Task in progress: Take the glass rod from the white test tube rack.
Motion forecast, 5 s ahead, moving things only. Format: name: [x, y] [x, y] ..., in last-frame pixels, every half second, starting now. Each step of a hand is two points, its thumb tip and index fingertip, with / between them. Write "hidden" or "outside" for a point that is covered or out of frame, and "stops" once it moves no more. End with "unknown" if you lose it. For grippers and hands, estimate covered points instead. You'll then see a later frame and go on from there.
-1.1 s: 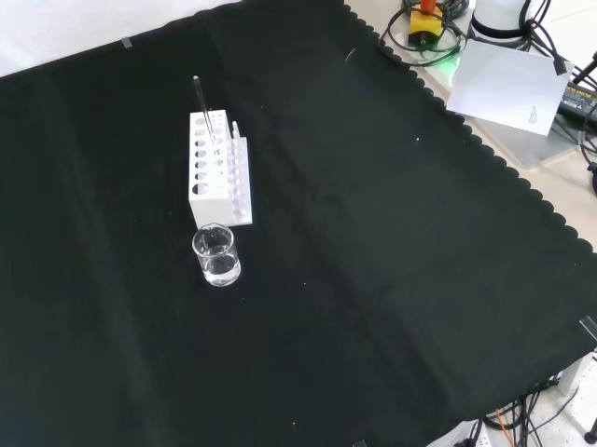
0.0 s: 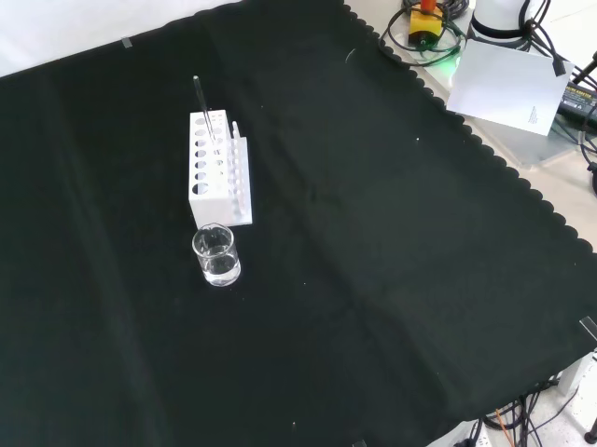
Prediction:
white robot hand: outside outside outside outside outside [226, 27]/[175, 18] [222, 41]/[176, 34] [217, 59]/[178, 54] [213, 77]/[179, 75] [212, 83]/[187, 80] [211, 88]/[195, 86]

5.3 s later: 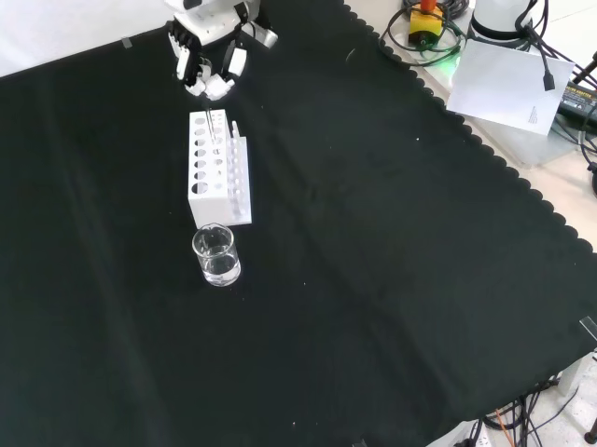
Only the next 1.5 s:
clear glass rod: [211, 129] [209, 111] [215, 81] [219, 44]
white robot hand: [211, 91]/[200, 89] [212, 73]/[201, 70] [222, 41]/[210, 37] outside

